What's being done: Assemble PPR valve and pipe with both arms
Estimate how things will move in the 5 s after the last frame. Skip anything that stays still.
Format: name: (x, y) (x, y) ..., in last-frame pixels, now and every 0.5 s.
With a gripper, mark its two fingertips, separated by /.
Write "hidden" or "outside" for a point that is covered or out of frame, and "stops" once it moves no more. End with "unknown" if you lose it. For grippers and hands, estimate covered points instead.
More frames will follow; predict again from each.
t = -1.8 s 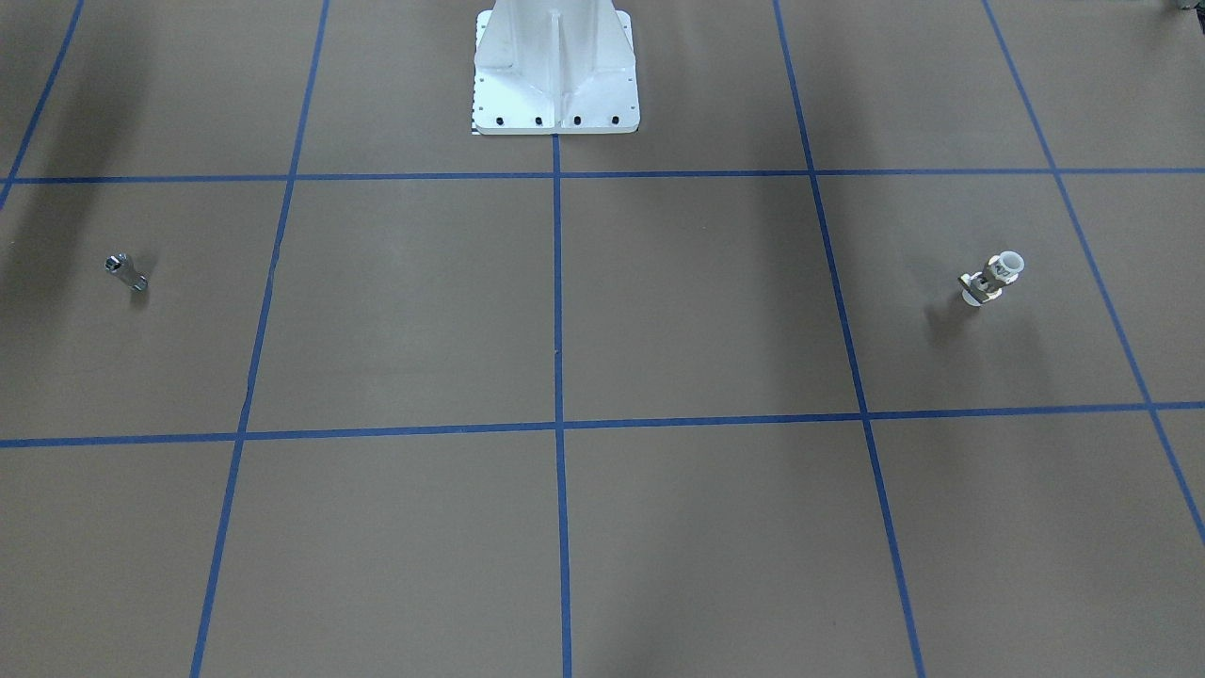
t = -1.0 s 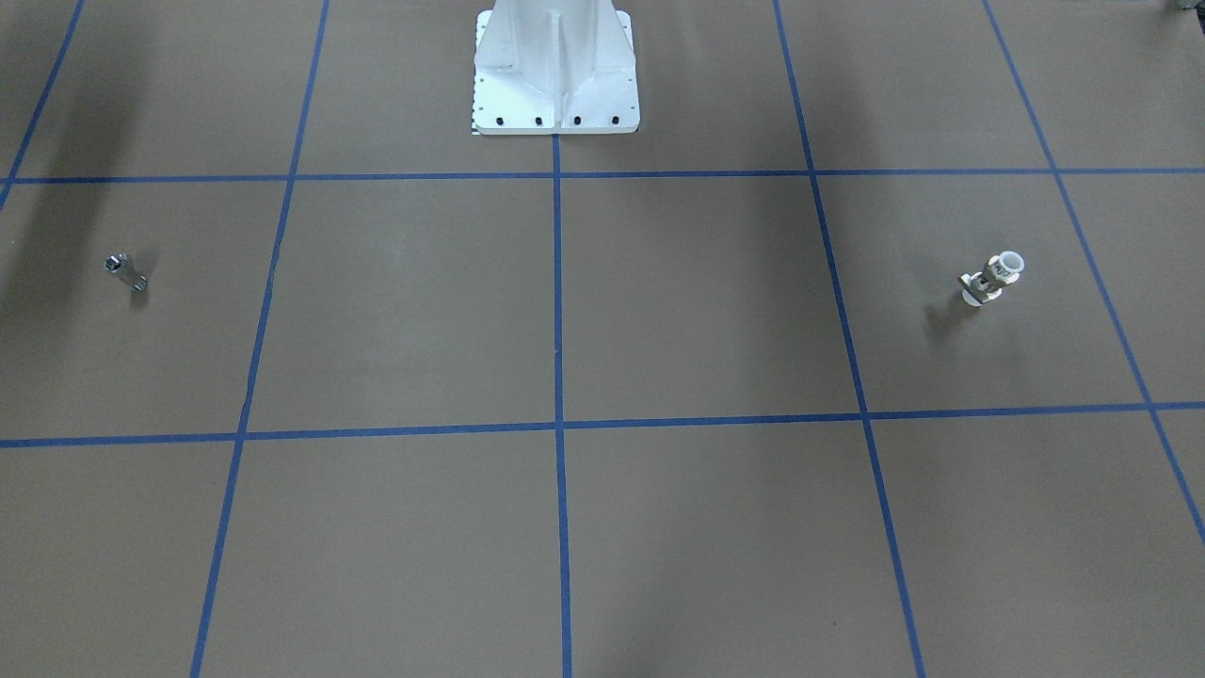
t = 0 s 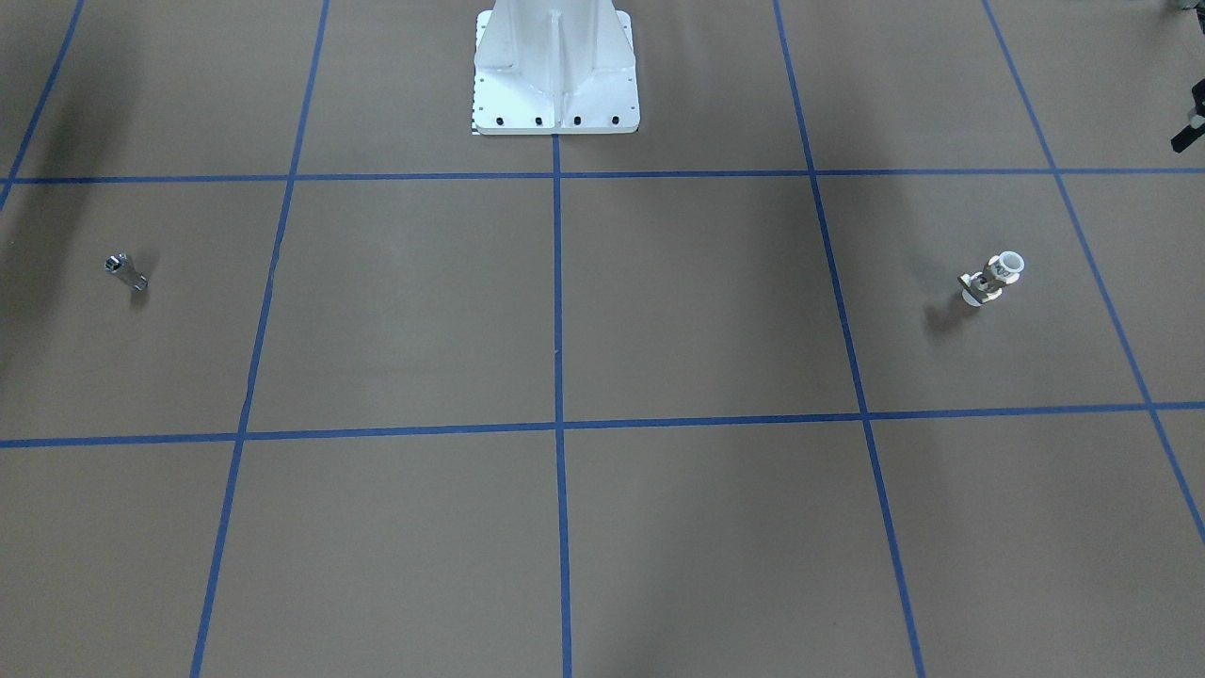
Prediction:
white PPR valve: (990, 279) (990, 279) (990, 279) (990, 279) (990, 279) (989, 278) (974, 272) (958, 266) (821, 265) (679, 260) (583, 249)
robot's left gripper: outside/(1177, 151) (1150, 211)/(1083, 178) (1091, 259)/(1024, 233) (1039, 272)/(977, 248) (1032, 284)/(969, 261) (1022, 288)/(967, 268) (1005, 285)/(976, 274) (978, 272)/(948, 263) (862, 281)/(834, 275) (685, 254)/(654, 254) (595, 251)/(564, 256)

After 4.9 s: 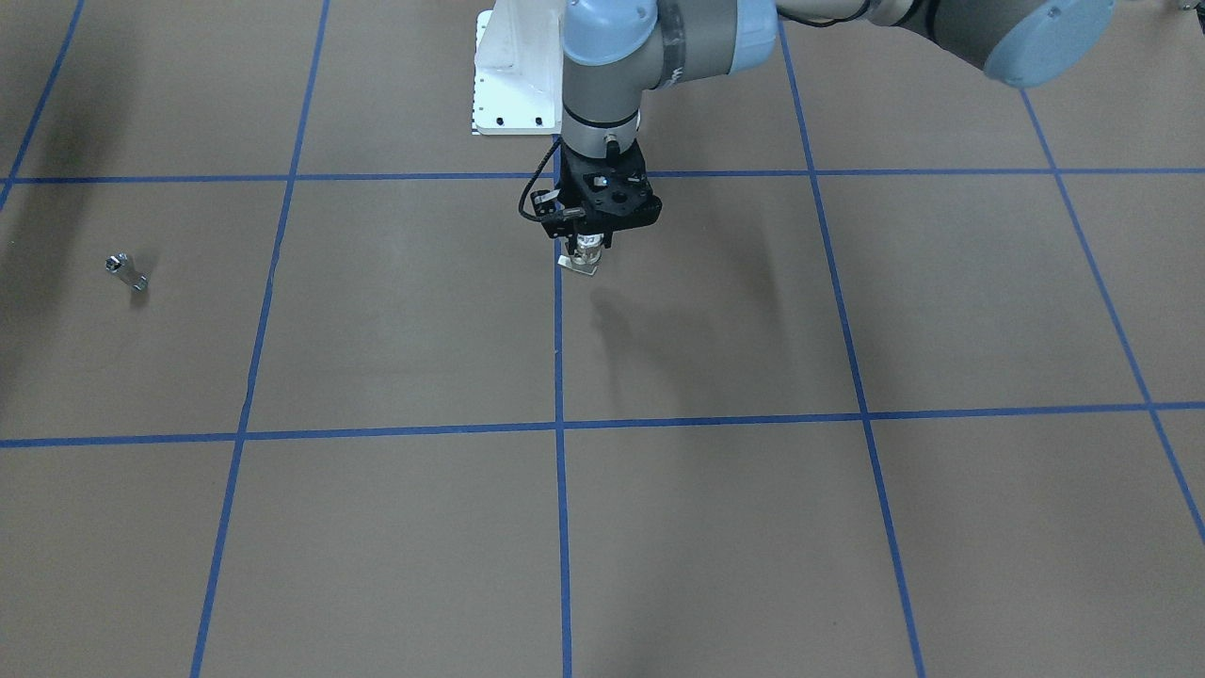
white PPR valve: (586, 247) (571, 262) (556, 278) stops
robot's left gripper: (603, 246)/(572, 251) (573, 272)/(543, 278) (571, 280)/(541, 287) (572, 281)/(543, 287) (578, 279)/(537, 288) (594, 267)/(527, 275) (688, 209)/(615, 204) (906, 188)/(824, 172) (1192, 187)/(1097, 163) outside/(1182, 174) outside/(1185, 176)
robot's right gripper: outside outside outside outside outside outside outside outside (13, 220)/outside (100, 251)/(24, 260) (146, 266)/(74, 274)

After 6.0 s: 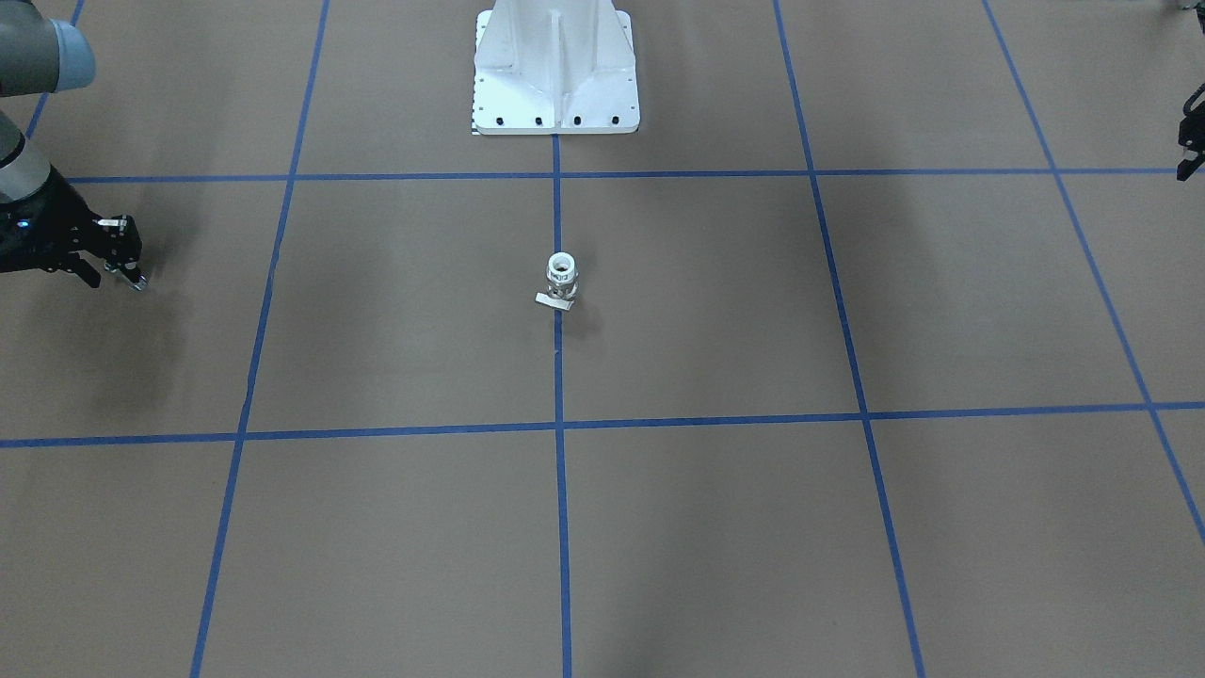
small metal pipe fitting: (126, 271) (127, 270) (128, 270) (138, 268) (238, 250) (371, 227) (441, 229) (495, 237) (550, 245) (561, 247) (561, 247)
robot's left gripper: outside/(1184, 176) outside/(1184, 177) outside/(1184, 177) outside/(1185, 178) outside outside outside stops
robot's right gripper: (137, 280)/(100, 285) (140, 277)/(104, 282) (137, 275)/(112, 279) (144, 269)/(124, 272) (201, 278)/(180, 281) (365, 236)/(343, 237) (524, 235)/(502, 233) (578, 252)/(557, 248) stops

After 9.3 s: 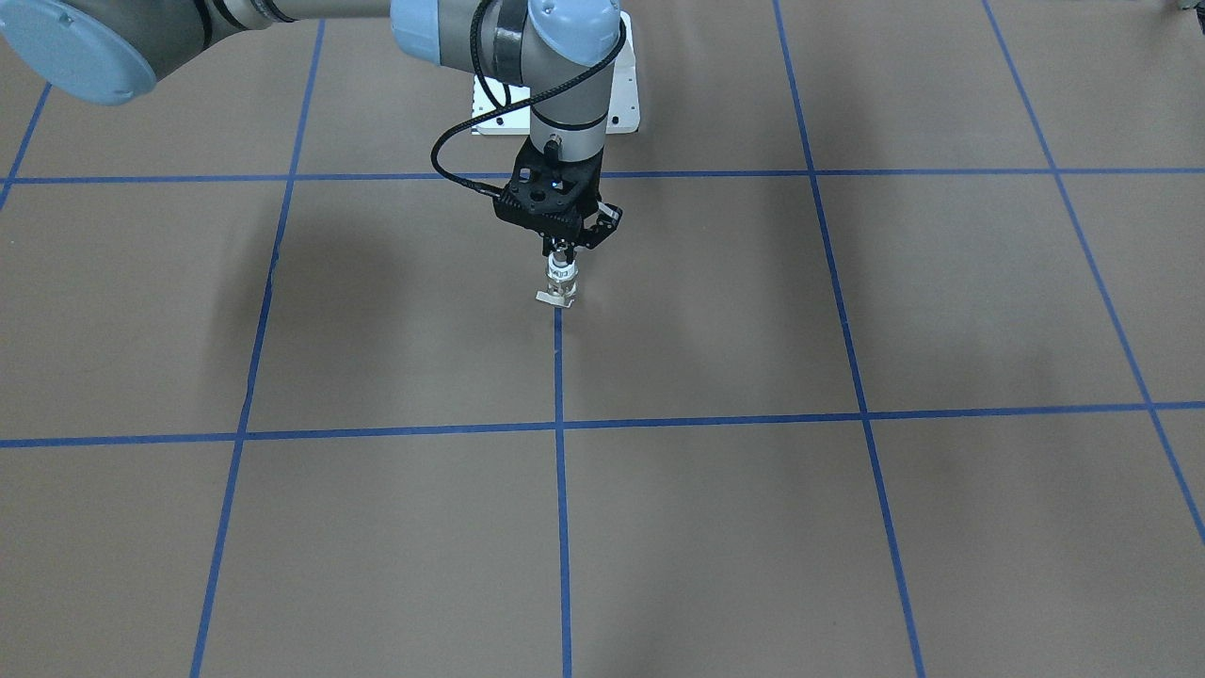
robot's right gripper: (567, 261)/(549, 255) (568, 263)/(549, 257) (568, 267)/(549, 261) (576, 270)/(539, 259) (575, 271)/(538, 261) (586, 271)/(528, 256) (516, 276)/(439, 260) (283, 293)/(189, 287) (54, 278)/outside outside outside

